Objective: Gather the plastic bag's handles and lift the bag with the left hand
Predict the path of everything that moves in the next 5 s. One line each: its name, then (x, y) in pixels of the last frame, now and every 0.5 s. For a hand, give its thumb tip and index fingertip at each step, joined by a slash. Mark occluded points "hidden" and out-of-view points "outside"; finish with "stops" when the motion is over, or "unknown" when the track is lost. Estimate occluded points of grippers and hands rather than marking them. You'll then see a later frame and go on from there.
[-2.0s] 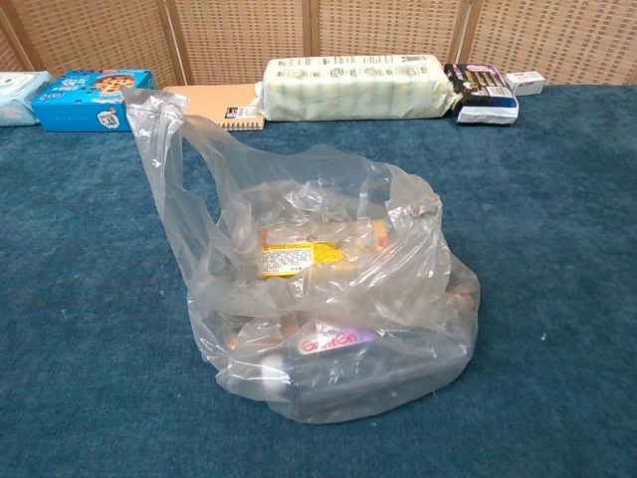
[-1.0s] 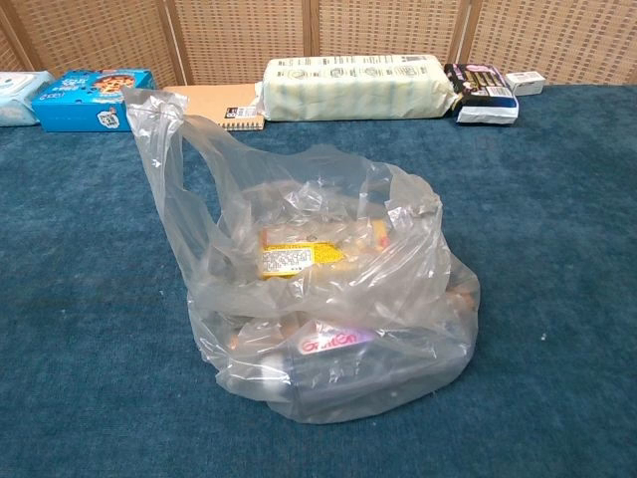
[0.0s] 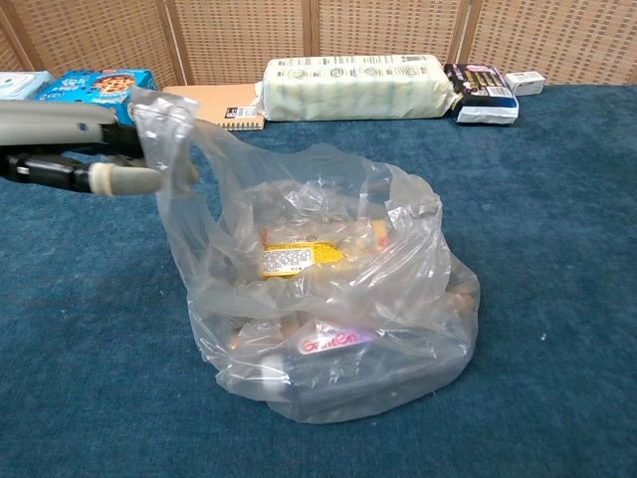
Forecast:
translucent plastic bag: (320, 277) (325, 276) (330, 275) (330, 268) (328, 267) (331, 272) (331, 262) (331, 251) (333, 237) (338, 219) (346, 197)
left robot hand: (160, 180)/(195, 176) (224, 171)/(253, 181) (260, 120)/(300, 171) (257, 29)/(328, 118) (214, 8)/(305, 109) (254, 33)/(329, 131) (279, 11)/(357, 68) (215, 0)/(275, 15) (141, 0)/(183, 0) (114, 0)/(154, 0) outside

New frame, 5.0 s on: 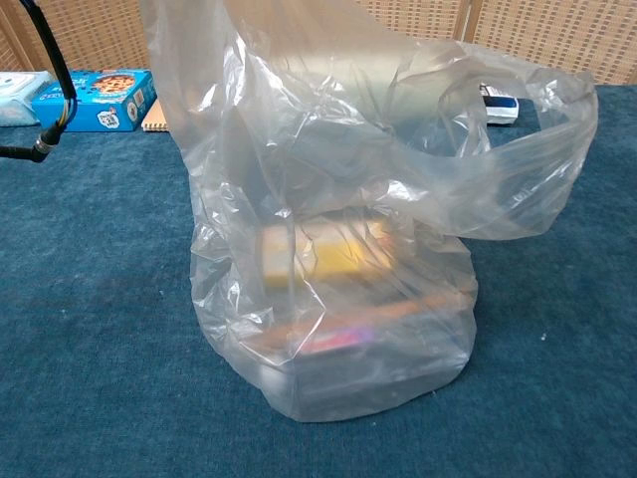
translucent plastic bag: (346, 197) (344, 197) (350, 202) (353, 203) (354, 207) (354, 205) (352, 198) (355, 194) stops
right robot hand: outside outside outside (601, 169)/(591, 23) (563, 174)/(541, 26) (520, 171)/(494, 30) (506, 110)/(492, 20) (530, 75)/(556, 32) (545, 36)/(557, 0) outside outside

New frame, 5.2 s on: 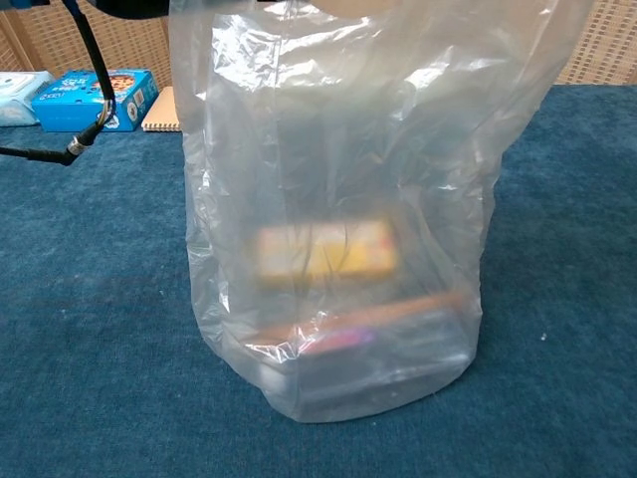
translucent plastic bag: (355, 191) (357, 193) (358, 197) (357, 200) (357, 204) (358, 205) (357, 204) (353, 203) (358, 204) (360, 207) (352, 208)
left robot hand: (249, 0)/(318, 0) (299, 0)/(378, 0) (355, 0)/(445, 0) (400, 0)/(490, 0) (430, 0)/(522, 0) (441, 0)/(535, 0) (423, 0)/(515, 0) (411, 0)/(505, 0) (447, 0)/(541, 0) (456, 0)/(521, 0) (426, 0)/(440, 0)

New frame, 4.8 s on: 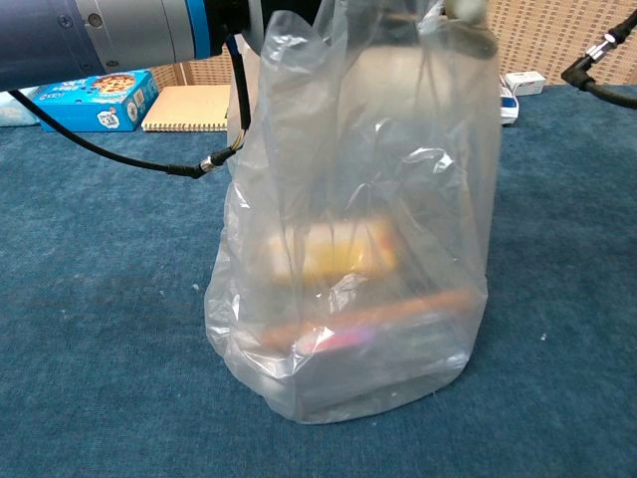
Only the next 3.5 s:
translucent plastic bag: (356, 207) (346, 209) (345, 207) (343, 205) (342, 200) (342, 181) (342, 126) (342, 70)
yellow snack pack: (324, 251) (324, 251) (324, 251) (324, 251) (324, 251) (324, 251) (325, 218) (328, 169)
clear water bottle: (362, 362) (362, 362) (362, 362) (362, 362) (362, 362) (360, 351) (358, 289) (364, 216)
long orange sausage stick: (352, 320) (352, 320) (352, 320) (352, 320) (352, 320) (343, 312) (338, 251) (342, 179)
left robot hand: (438, 0)/(458, 0) (408, 0)/(413, 0) (398, 0)/(400, 0) (383, 0)/(388, 0) (378, 0)/(383, 0) outside outside outside

